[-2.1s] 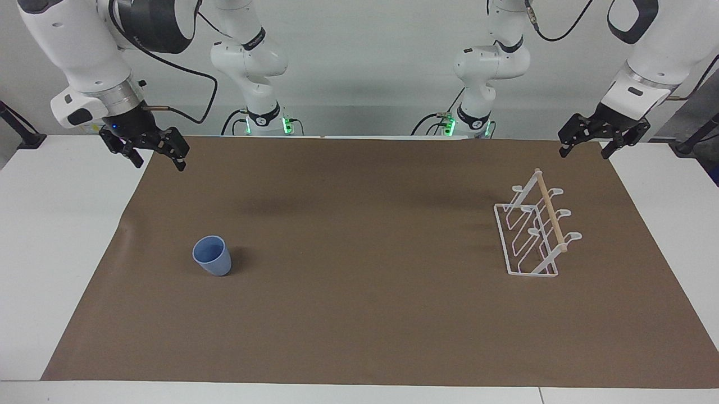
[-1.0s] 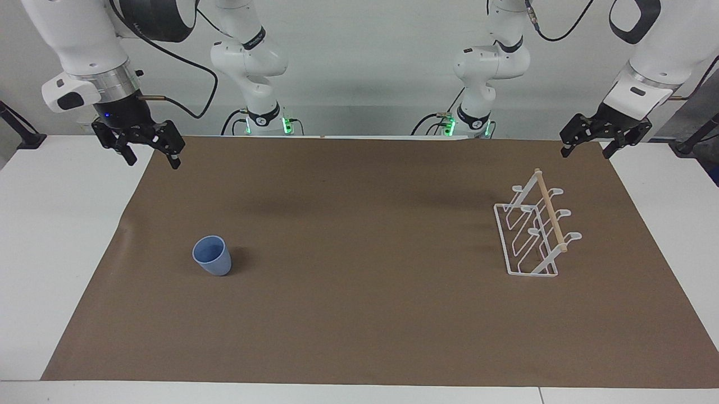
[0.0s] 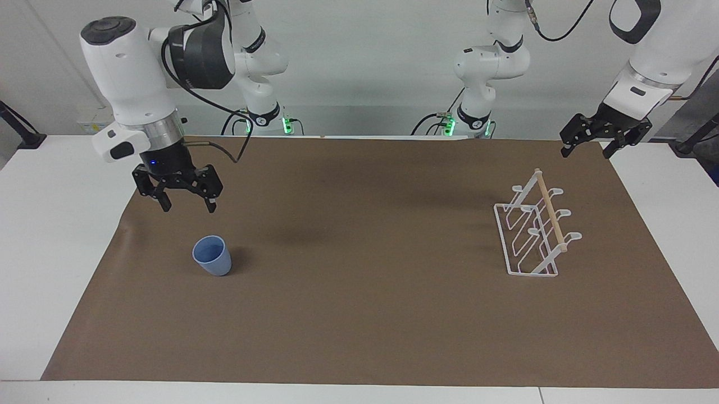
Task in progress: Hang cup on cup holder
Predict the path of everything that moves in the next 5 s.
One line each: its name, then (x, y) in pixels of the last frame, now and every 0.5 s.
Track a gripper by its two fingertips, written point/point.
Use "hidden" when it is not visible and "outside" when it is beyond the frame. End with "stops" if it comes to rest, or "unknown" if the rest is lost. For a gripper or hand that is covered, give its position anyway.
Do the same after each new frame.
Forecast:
blue plastic cup: (212, 256) (212, 256) (212, 256) (212, 256) (212, 256) (212, 256) (212, 256) (213, 258) (211, 258) (202, 253) (213, 239)
robot's right gripper: (169, 209)/(211, 210) (198, 238)/(237, 238) (209, 247)/(244, 247) (210, 250)/(244, 249) (211, 253)/(244, 252) (218, 254)/(245, 253) (225, 256)/(239, 255) (228, 257)/(230, 257) (227, 258)/(229, 257) (217, 249)/(219, 249) (226, 234)/(229, 234)

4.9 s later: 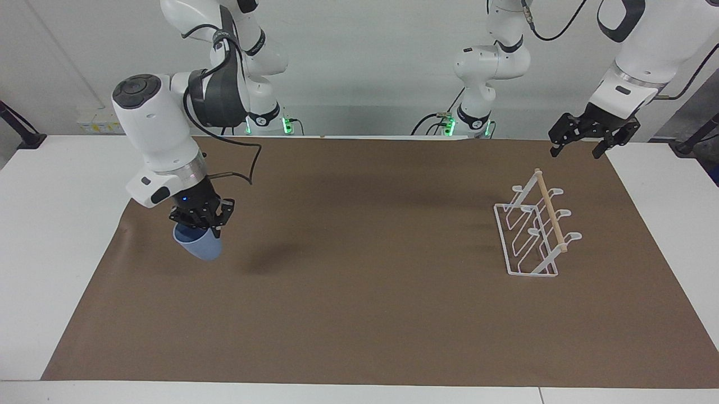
blue plastic cup: (198, 240) (263, 235) (339, 220) (392, 205) (417, 192) (425, 188) (428, 185) (430, 183) (441, 184) (487, 202) (532, 210)
robot's left gripper: (556, 154)/(595, 155) (543, 154)/(569, 146) (478, 149)/(481, 127) (462, 170)/(451, 141) (452, 199)/(439, 166) (439, 201)/(429, 168) (435, 201)/(427, 167) (435, 199)/(428, 171) (449, 202)/(443, 176) (496, 220)/(490, 196) (544, 224)/(541, 203)
robot's right gripper: (214, 236)/(216, 236) (275, 228)/(277, 227) (359, 211)/(361, 211) (402, 195)/(404, 194) (428, 180)/(430, 179) (432, 179)/(433, 178) (436, 176)/(437, 175) (437, 175)/(438, 174) (432, 178)/(440, 174) (421, 179)/(441, 170) (357, 207)/(379, 198)

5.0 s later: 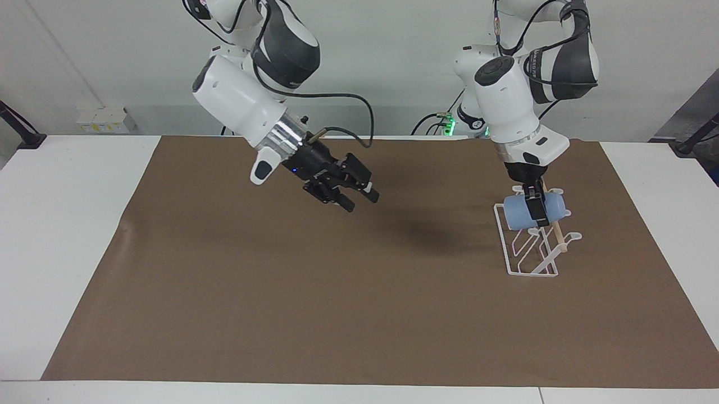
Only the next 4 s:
blue plastic cup: (534, 210) (565, 215) (555, 218) (532, 243) (523, 243) stops
robot's left gripper: (547, 224)/(544, 203) (578, 227)/(575, 207) (566, 230)/(566, 209) (567, 229)/(567, 205) (568, 226)/(572, 201) (553, 186)/(572, 165) (530, 158)/(568, 150) (547, 140)/(589, 141) (553, 135)/(594, 139)
robot's right gripper: (352, 209)/(375, 200) (282, 216)/(313, 211) (234, 188)/(266, 187) (197, 160)/(234, 160) (151, 158)/(194, 158) (153, 166)/(194, 167) (149, 164)/(190, 165) (162, 164)/(203, 163) (165, 163)/(206, 161)

